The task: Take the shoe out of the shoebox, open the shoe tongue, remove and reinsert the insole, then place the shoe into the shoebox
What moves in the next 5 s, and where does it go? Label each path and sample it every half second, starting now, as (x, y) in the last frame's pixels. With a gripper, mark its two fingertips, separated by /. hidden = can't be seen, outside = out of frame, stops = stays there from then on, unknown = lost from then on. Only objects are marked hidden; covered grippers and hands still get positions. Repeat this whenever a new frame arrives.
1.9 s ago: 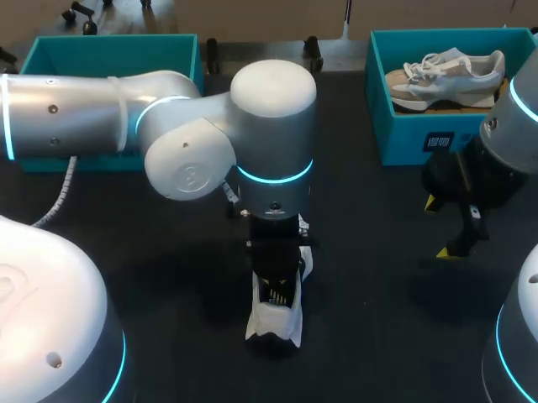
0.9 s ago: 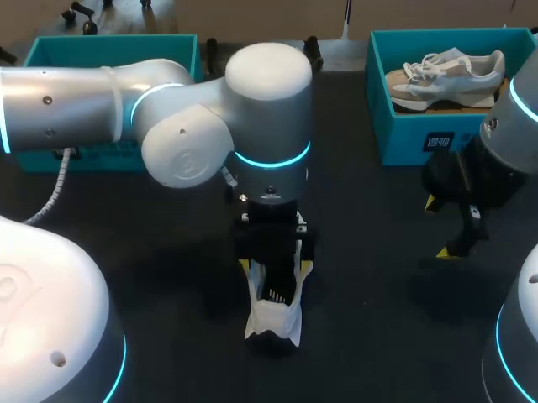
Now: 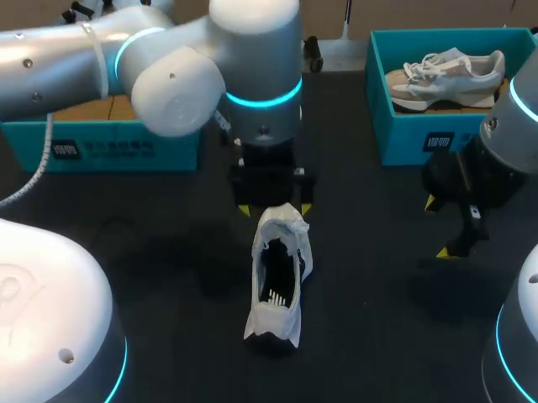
robot's left gripper: (299, 210)/(252, 212) (293, 187)/(264, 189) (292, 213)/(273, 213) (290, 242)/(277, 241) (288, 229)/(274, 230) (284, 249)/(268, 248) (287, 231)/(268, 231) (295, 246)/(276, 244) (295, 242)/(278, 241) (285, 244)/(271, 243) (287, 258)/(273, 256)

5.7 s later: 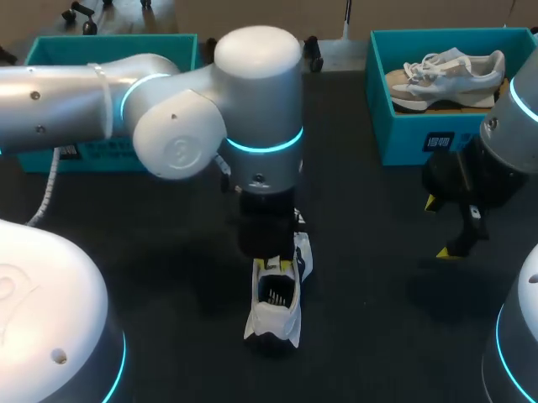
robot's left gripper: (280, 265)/(266, 263) (285, 254)/(267, 253) (289, 242)/(242, 251) (289, 242)/(240, 263) (284, 244)/(239, 270) (279, 272)/(252, 316) (266, 284)/(249, 335) (258, 278)/(242, 328) (258, 275)/(243, 325) (256, 270)/(241, 319) (262, 283)/(249, 330)

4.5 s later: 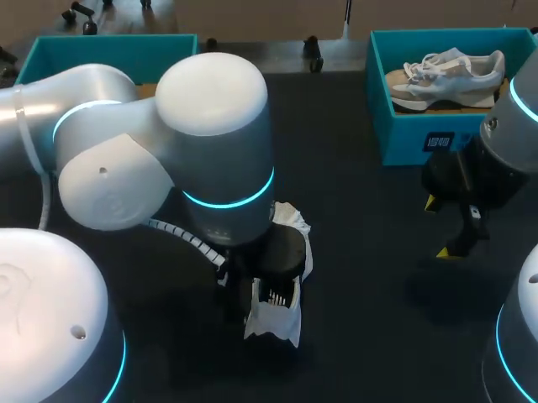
white sneaker with black logo: (278, 276) (278, 276) (278, 276) (278, 276) (278, 276) (279, 269) (277, 247) (259, 183) (212, 99) (150, 45) (145, 44)
robot's left gripper: (256, 270)/(241, 319) (262, 283)/(249, 330) (272, 297)/(260, 345) (275, 309)/(265, 356) (273, 317)/(266, 357) (271, 334)/(270, 345) (272, 309)/(270, 319) (245, 245)/(242, 254) (199, 159)/(197, 167) (136, 85)/(133, 92) (131, 84)/(129, 92)

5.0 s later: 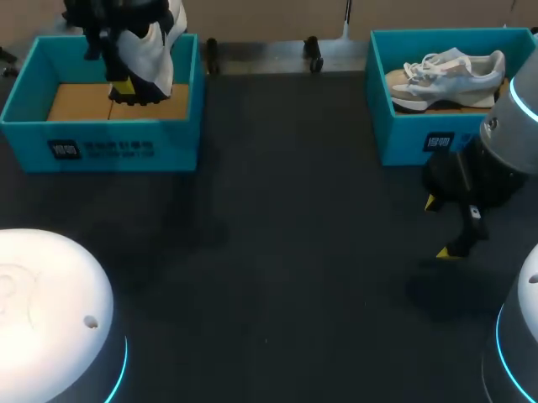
white sneaker with black logo: (148, 46) (111, 16) (97, 5) (91, 2) (82, 2) (78, 2) (71, 1) (65, 1) (64, 1) stops
robot's left gripper: (132, 84)/(129, 92) (96, 45)/(94, 51) (78, 11)/(74, 16) (79, 8)/(76, 13) (57, 13)/(54, 19) (51, 14)/(47, 19) (44, 8)/(37, 13) outside/(11, 4) outside/(12, 4) outside outside

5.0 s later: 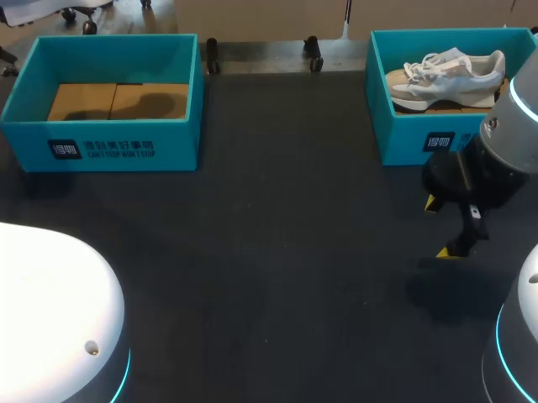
white sneaker with black logo: (61, 2) (72, 12) (84, 34) (90, 49) (95, 67) (104, 86) (107, 100) (108, 110) (109, 119) stops
robot's left gripper: outside (2, 11)/outside (13, 33)/(5, 33) (20, 43)/(11, 42) (29, 66)/(20, 65) (44, 87)/(36, 86) (43, 106)/(35, 105) (46, 119)/(38, 118) (47, 127)/(39, 126) (49, 132)/(41, 131) (63, 124)/(31, 120)

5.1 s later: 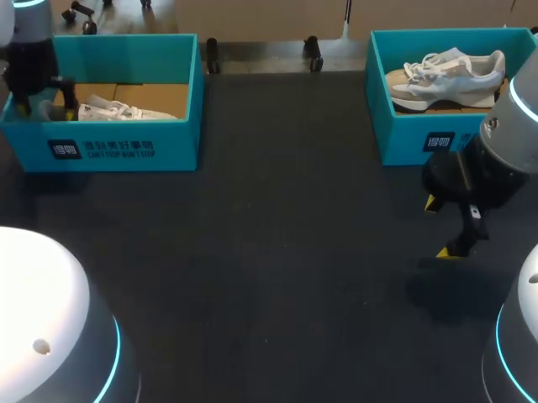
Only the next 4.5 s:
robot's left gripper: (68, 119)/(30, 115) (63, 96)/(21, 94) (48, 79)/(5, 77) (42, 79)/outside stops
robot's right gripper: (442, 256)/(432, 213) (442, 256)/(432, 213) (442, 256)/(432, 213) (442, 256)/(432, 213) (428, 210)/(438, 177) (419, 194)/(436, 170) (418, 123)/(452, 111) (412, 108)/(454, 104) (444, 78)/(488, 69) (442, 71)/(486, 62)

